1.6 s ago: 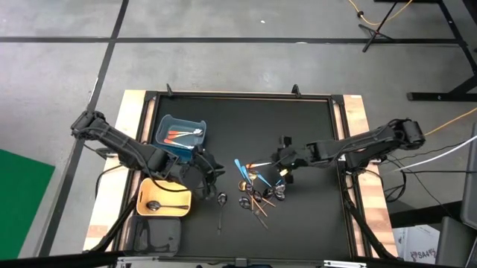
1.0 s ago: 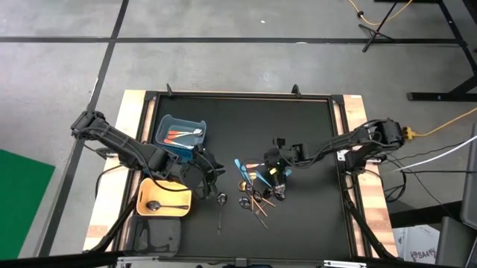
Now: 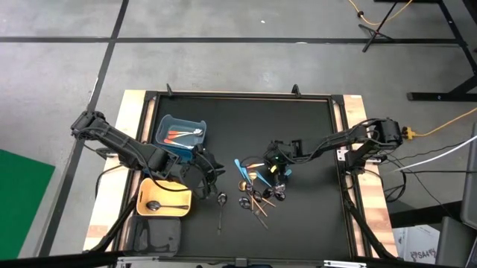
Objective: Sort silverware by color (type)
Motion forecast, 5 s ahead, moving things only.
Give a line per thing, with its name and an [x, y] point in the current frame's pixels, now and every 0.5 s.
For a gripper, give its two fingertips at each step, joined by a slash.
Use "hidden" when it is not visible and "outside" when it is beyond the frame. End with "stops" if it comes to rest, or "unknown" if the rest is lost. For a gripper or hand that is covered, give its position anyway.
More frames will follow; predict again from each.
orange-handled spoon: [264, 164] [263, 163] [263, 163] [263, 163] [259, 162] [248, 156] [237, 151] [227, 146] [223, 145] stops
left gripper: [209, 198]/[217, 191] [209, 198]/[217, 191] [209, 198]/[217, 191] [209, 198]/[217, 191] [207, 196]/[215, 189] [199, 184]/[207, 177] [197, 172]/[203, 163] [199, 161]/[203, 148] [201, 157]/[205, 144] [202, 156]/[207, 144] [204, 154]/[208, 143]
right gripper: [267, 169]/[265, 158] [266, 167]/[265, 159] [265, 165]/[265, 161] [265, 165]/[265, 162] [263, 164]/[263, 161] [253, 158]/[253, 155] [243, 153]/[243, 150] [233, 148]/[233, 145] [229, 147]/[229, 144] stops

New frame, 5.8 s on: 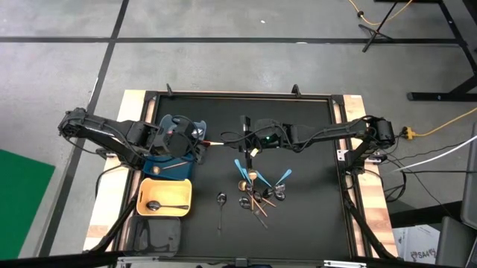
orange-handled spoon: [219, 144] [219, 144] [203, 138] [195, 136] [187, 134] [184, 133] [183, 134] [183, 139] stops
left gripper: [205, 146]/[206, 141] [205, 145]/[206, 141] [194, 140]/[195, 136] [188, 138]/[188, 134] [181, 137]/[181, 133] [179, 136]/[179, 132] [179, 138]/[179, 131] [179, 143]/[179, 129] stops
right gripper: [225, 146]/[225, 142] [225, 148]/[225, 140] [227, 150]/[226, 138] [230, 152]/[229, 141] [233, 153]/[233, 143] [235, 154]/[234, 144] [236, 155]/[235, 145] [242, 161]/[240, 150] [250, 171]/[247, 158] [253, 188]/[254, 176] [256, 189]/[260, 178]

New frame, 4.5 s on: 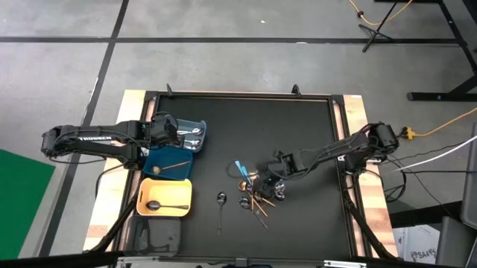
blue-handled spoon: [271, 187] [271, 187] [271, 187] [271, 187] [271, 187] [270, 186] [268, 184] [266, 180] [259, 170] [252, 160] [250, 160]
left gripper: [179, 144]/[179, 129] [179, 144]/[179, 129] [179, 144]/[179, 129] [179, 144]/[179, 129] [179, 144]/[179, 129] [179, 144]/[179, 129] [180, 144]/[180, 130] [182, 144]/[182, 131] [188, 144]/[189, 133] [195, 143]/[196, 134] [205, 149]/[207, 142]
right gripper: [253, 188]/[254, 176] [256, 189]/[260, 178] [258, 189]/[264, 179] [260, 189]/[267, 180] [260, 188]/[267, 181] [261, 186]/[267, 181] [262, 183]/[265, 180] [262, 180]/[264, 177] [257, 170]/[259, 167] [251, 161]/[253, 158] [250, 162]/[251, 159]

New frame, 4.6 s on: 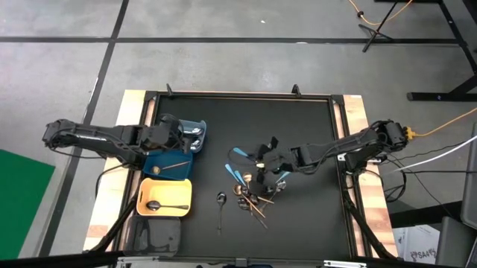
blue-handled spoon: [251, 158] [250, 161] [248, 164] [247, 166] stops
left gripper: [196, 143]/[198, 135] [208, 151]/[210, 143] [220, 158]/[222, 152] [226, 164]/[229, 158] [226, 165]/[229, 159] [230, 166]/[232, 160] [231, 167]/[233, 161] [236, 170]/[238, 164] stops
right gripper: [250, 159]/[252, 156] [249, 162]/[250, 159] [248, 166]/[249, 163] [247, 168]/[248, 165] [247, 168]/[248, 165] [247, 168]/[248, 165] [247, 168]/[248, 165] [247, 170]/[248, 167] [247, 171]/[247, 167] stops

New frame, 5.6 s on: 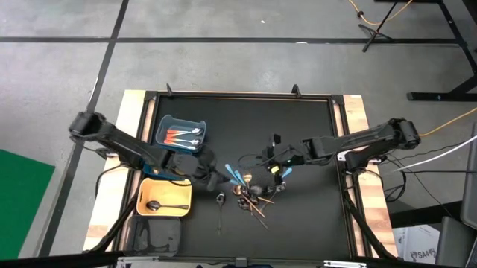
blue-handled spoon: [240, 185] [194, 223] [155, 226] [155, 226] [154, 226] [154, 231] [156, 236] stops
left gripper: [227, 181]/[229, 179] [181, 208]/[183, 206] [148, 211]/[151, 209] [148, 214]/[151, 212] [147, 216]/[151, 215] [143, 218]/[155, 215] [143, 220]/[157, 215] [151, 221]/[165, 213] [178, 207]/[186, 203] [206, 189]/[210, 184] [219, 198]/[227, 191]

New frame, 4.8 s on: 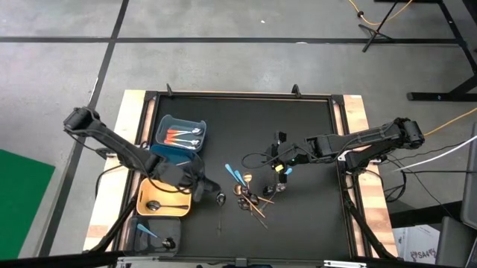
dark steel spoon: [221, 213] [221, 213] [221, 213] [221, 213] [221, 213] [221, 213] [220, 213] [221, 211] [224, 210] [222, 204] [203, 192]
left gripper: [214, 194]/[221, 187] [226, 205]/[236, 197] [219, 217]/[230, 206] [214, 214]/[227, 208] [214, 214]/[226, 209] [215, 214]/[225, 210] [217, 213]/[223, 211] [219, 212]/[223, 210] [221, 211]/[225, 209] [218, 204]/[220, 202] [198, 193]/[199, 190]

